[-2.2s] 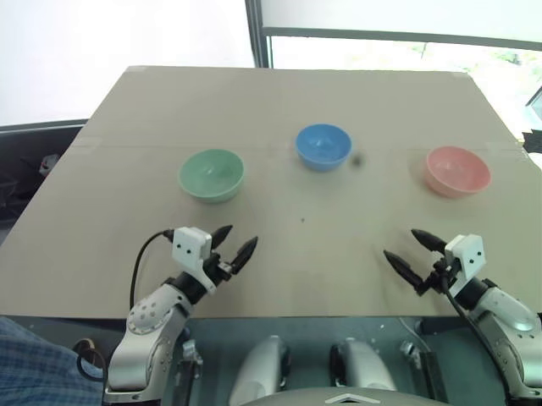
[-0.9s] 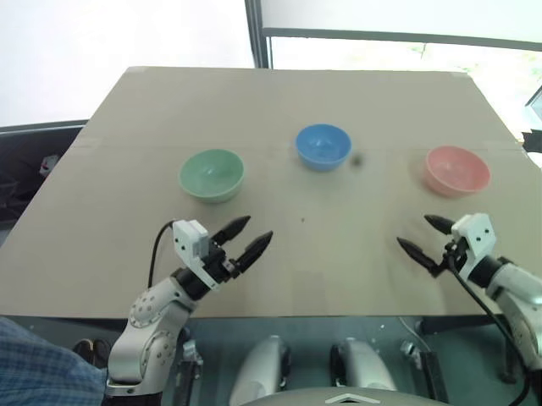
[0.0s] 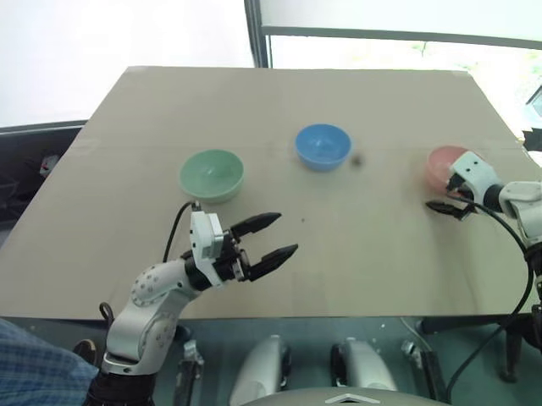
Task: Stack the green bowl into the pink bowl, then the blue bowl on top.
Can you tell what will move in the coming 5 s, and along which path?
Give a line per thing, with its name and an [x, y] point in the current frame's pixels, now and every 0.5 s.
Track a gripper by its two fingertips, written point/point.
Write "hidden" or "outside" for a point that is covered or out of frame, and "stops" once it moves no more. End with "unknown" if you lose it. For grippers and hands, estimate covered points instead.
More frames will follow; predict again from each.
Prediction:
pink bowl: [457, 172] [456, 171] [362, 198] [331, 213] stops
green bowl: [212, 175] [212, 175] [212, 175] [212, 175] [212, 175] [212, 175] [210, 174] [199, 171] [203, 167] [273, 172] [341, 182]
left gripper: [281, 214]/[298, 244] [279, 217]/[296, 246] [276, 219]/[293, 249] [275, 220]/[293, 249] [268, 203]/[289, 228] [238, 179]/[262, 196] [225, 179]/[245, 192] [217, 184]/[230, 192] [225, 180]/[234, 184] [279, 193]/[286, 201] [335, 202]/[338, 222]
right gripper: [445, 184]/[424, 203] [440, 182]/[429, 191] [360, 216]/[351, 229] [330, 220]/[320, 253] [332, 194]/[323, 235] [401, 165]/[388, 201] [434, 162]/[420, 198] [446, 164]/[430, 200] [443, 163]/[427, 199] [441, 165]/[424, 200] [439, 166]/[422, 201]

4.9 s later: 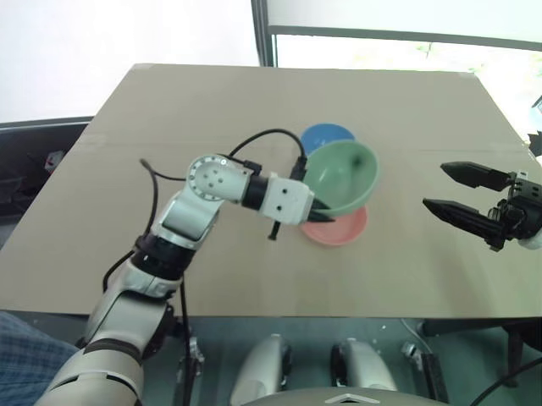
green bowl: [340, 178] [345, 198] [327, 202] [327, 209] [324, 211] [319, 213] [319, 213] [321, 213] [323, 212] [325, 211] hidden
blue bowl: [324, 147] [324, 147] [324, 147] [324, 147] [324, 145] [327, 142] [331, 110] [331, 119] [328, 168] [327, 209] [332, 218]
left gripper: [330, 208]/[336, 220] [355, 178]/[343, 229] [298, 150]/[313, 189] [248, 170]/[271, 199] [230, 178]/[256, 205] [224, 181]/[252, 207] [231, 179]/[257, 207] [240, 176]/[264, 206] [248, 173]/[270, 203] [253, 172]/[274, 203] [244, 184]/[267, 212]
right gripper: [440, 166]/[423, 200] [437, 166]/[420, 201] [429, 173]/[409, 206] [366, 144]/[350, 177] [328, 139]/[318, 166] [322, 151]/[314, 165] [324, 130]/[317, 142] [325, 139]/[321, 155] [324, 179]/[323, 204] [334, 212]/[335, 244] [392, 214]/[388, 244]

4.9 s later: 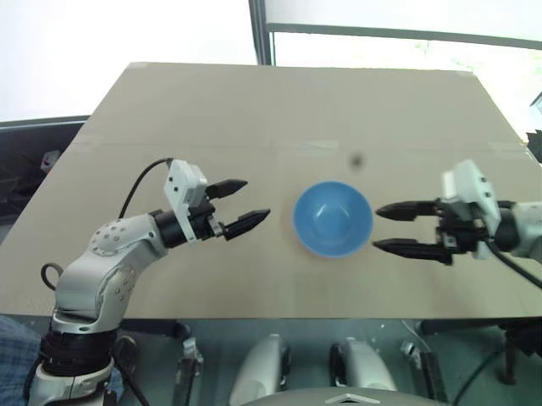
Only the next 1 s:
left gripper: [248, 182]/[271, 210] [225, 195]/[250, 222] [224, 197]/[249, 224]
right gripper: [374, 212]/[372, 244] [463, 222]/[454, 248] [462, 228]/[453, 253]

